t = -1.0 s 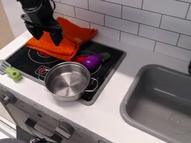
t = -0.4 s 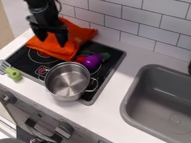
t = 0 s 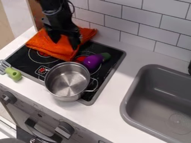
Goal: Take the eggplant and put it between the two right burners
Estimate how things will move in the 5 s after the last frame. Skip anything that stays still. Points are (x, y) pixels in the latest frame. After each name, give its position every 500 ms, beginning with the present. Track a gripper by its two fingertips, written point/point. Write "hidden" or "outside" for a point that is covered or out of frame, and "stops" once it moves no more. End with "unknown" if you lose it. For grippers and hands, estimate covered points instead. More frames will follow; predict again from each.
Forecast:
purple toy eggplant: (95, 61) (95, 61) (95, 61) (95, 61) (95, 61) (99, 64) (99, 65) (98, 64) (96, 57) (79, 56) (66, 65)
black robot gripper: (56, 43)/(75, 50) (76, 46)/(93, 56) (85, 52)/(102, 62) (91, 55)/(107, 64) (94, 56)/(109, 65) (98, 59)/(109, 65) (98, 59)/(109, 65) (97, 58)/(109, 64) (95, 52)/(107, 57) (77, 50)/(90, 55) (65, 59)/(78, 64)

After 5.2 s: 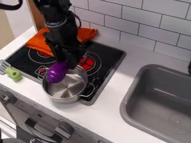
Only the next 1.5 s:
purple toy eggplant: (60, 69) (66, 80) (67, 83) (67, 87)
black robot gripper: (61, 62)/(73, 68) (60, 63)/(76, 70) (60, 56)/(79, 62) (60, 48)/(82, 55)

